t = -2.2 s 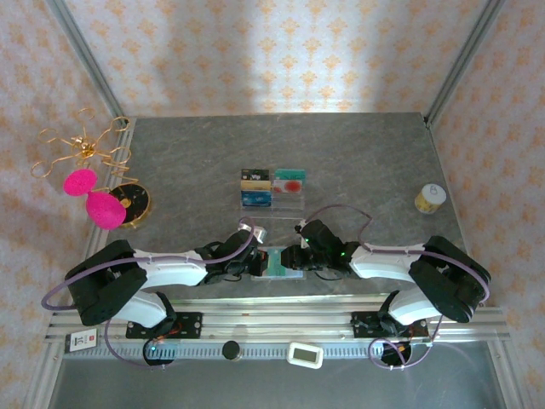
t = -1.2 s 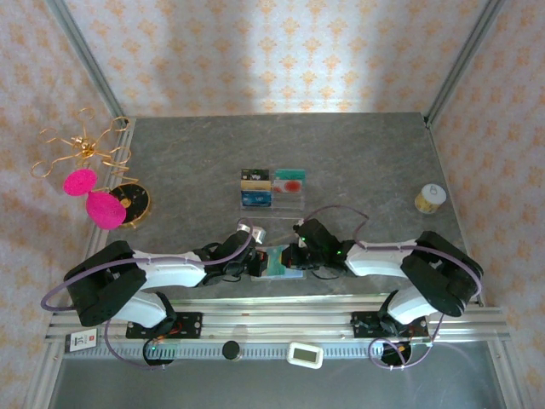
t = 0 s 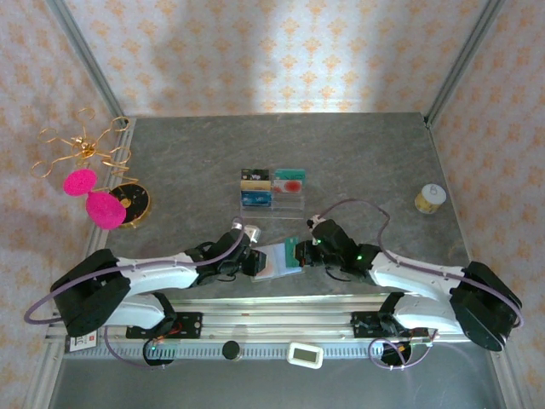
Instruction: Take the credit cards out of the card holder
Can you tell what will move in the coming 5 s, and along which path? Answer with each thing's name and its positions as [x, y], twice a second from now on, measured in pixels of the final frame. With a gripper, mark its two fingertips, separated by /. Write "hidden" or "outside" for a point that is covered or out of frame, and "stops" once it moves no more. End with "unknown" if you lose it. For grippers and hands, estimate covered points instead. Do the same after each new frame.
teal credit card: [292, 252] [288, 228] [274, 176] [266, 142] [275, 158] [282, 163] [287, 170] [288, 174] stops
robot's left gripper: [260, 258]/[265, 259] [246, 241]/[270, 245] [234, 230]/[260, 232] [227, 215]/[255, 219] [221, 201]/[250, 205] [217, 198]/[246, 201] [219, 194]/[247, 197] [220, 195]/[248, 197] [221, 195]/[249, 198] [224, 194]/[251, 197] [226, 211]/[250, 210]
robot's right gripper: [296, 250]/[296, 250] [292, 227]/[292, 227] [280, 151]/[280, 151] [264, 133]/[264, 133] [279, 156]/[279, 156] [286, 160]/[286, 160] [291, 167]/[291, 167] [293, 166]/[293, 166] [293, 174]/[293, 174] [286, 173]/[288, 162] [269, 172]/[277, 165]

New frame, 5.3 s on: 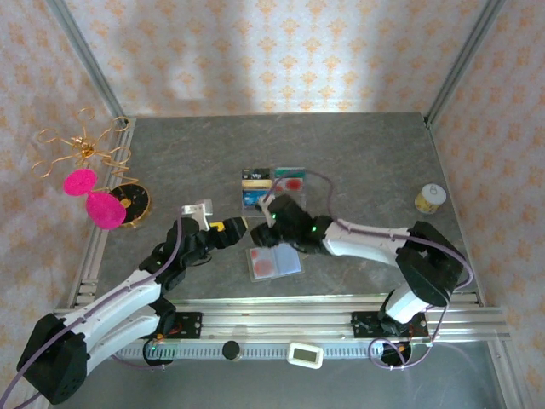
clear-sleeved card holder: [275, 260] [275, 260] [274, 261] [270, 262] [266, 263] [264, 264] stops
white card with red circles: [262, 262] [262, 262] [261, 262] [257, 263] [254, 264] stops
robot's left gripper: [223, 223]/[244, 219] [224, 231]/[242, 227] [230, 233]/[241, 230] [251, 255]/[251, 255] [278, 260]/[279, 260] [245, 248]/[246, 248] [238, 250]/[238, 250] [242, 257]/[242, 257] stops
robot's right gripper: [254, 232]/[264, 226] [257, 262]/[267, 255] [264, 263]/[264, 263] [259, 260]/[264, 258] [279, 245]/[290, 243] [260, 256]/[270, 253] [251, 258]/[258, 256] [254, 260]/[262, 258] [255, 263]/[261, 261] [260, 262]/[260, 262] [262, 261]/[269, 261]

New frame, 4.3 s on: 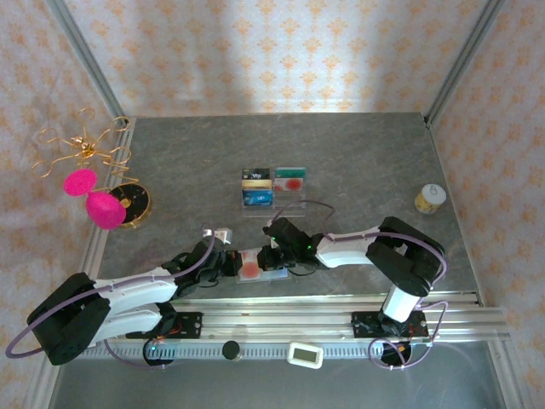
robot's left gripper: [242, 258]/[242, 258] [241, 258]/[241, 258] [239, 254]/[240, 254] [237, 253]/[237, 253] [236, 253]/[236, 253] [249, 258]/[249, 258] [255, 253]/[255, 253] [248, 257]/[248, 257] stops
robot's right gripper: [259, 262]/[259, 262] [268, 262]/[268, 262] [251, 264]/[257, 262] [253, 267]/[259, 265] [259, 262]/[267, 260] [264, 255]/[270, 254] [264, 258]/[270, 257] [265, 259]/[271, 258] [261, 259]/[267, 258] [258, 251]/[264, 251] [262, 257]/[267, 257]

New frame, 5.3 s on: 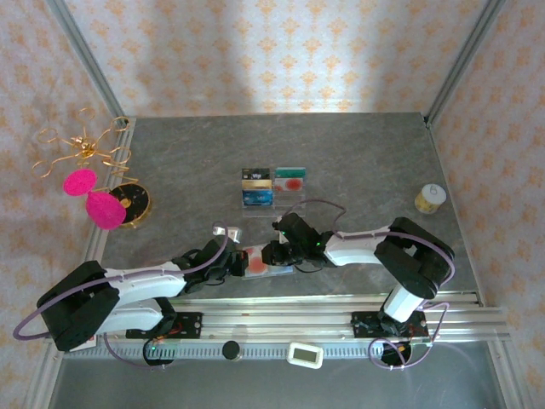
white card with red circles: [256, 261] [259, 261] [265, 261] [267, 260] [272, 258] [268, 210] [265, 161] [275, 172] [286, 182] stops
robot's left gripper: [247, 257]/[247, 257] [248, 256]/[248, 256] [253, 253]/[253, 253] [257, 258]/[257, 258] [257, 258]/[257, 258] [249, 237]/[270, 239] [224, 215]/[251, 215] [212, 206]/[241, 205] stops
robot's right gripper: [263, 258]/[267, 258] [269, 260]/[269, 260] [275, 261]/[275, 261] [272, 260]/[276, 261] [277, 256]/[277, 256] [289, 201]/[289, 201] [269, 160]/[269, 160] [279, 169]/[279, 169] [288, 177]/[288, 177] [292, 178]/[292, 178] [290, 183]/[292, 173]

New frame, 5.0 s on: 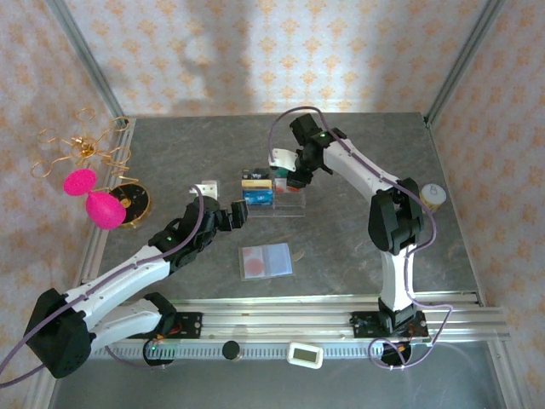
robot's left gripper: [209, 203]/[240, 202] [213, 208]/[241, 205] [212, 229]/[235, 223] [209, 236]/[230, 229] [219, 237]/[233, 233] [240, 255]/[240, 255] [263, 262]/[267, 263] [263, 247]/[268, 248] [241, 255]/[241, 255] stops
robot's right gripper: [290, 183]/[292, 173] [271, 168]/[277, 159] [253, 252]/[261, 244] [246, 265]/[255, 256] [251, 259]/[251, 259] [251, 256]/[253, 255] [268, 241]/[278, 238] [278, 237]/[285, 236] [248, 258]/[254, 256] [251, 263]/[257, 261] [254, 259]/[257, 259]

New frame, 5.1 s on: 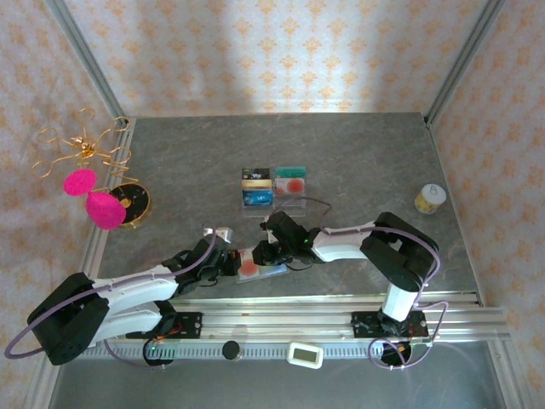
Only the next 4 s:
white card with red circles: [249, 263] [252, 263] [255, 262] [255, 262] [255, 262] [255, 262] [261, 256] [264, 261] [265, 262]
robot's left gripper: [240, 258]/[240, 258] [240, 258]/[240, 258] [246, 253]/[246, 253] [246, 258]/[246, 258] [248, 258]/[248, 258] [247, 259]/[247, 259] [245, 257]/[252, 258] [251, 252]/[254, 252] [257, 258]/[257, 258]
robot's right gripper: [254, 259]/[257, 259] [262, 260]/[262, 260] [265, 259]/[265, 259] [262, 259]/[265, 259] [260, 259]/[265, 259] [259, 258]/[264, 258] [269, 252]/[269, 252] [273, 255]/[273, 255] [273, 258]/[277, 257]

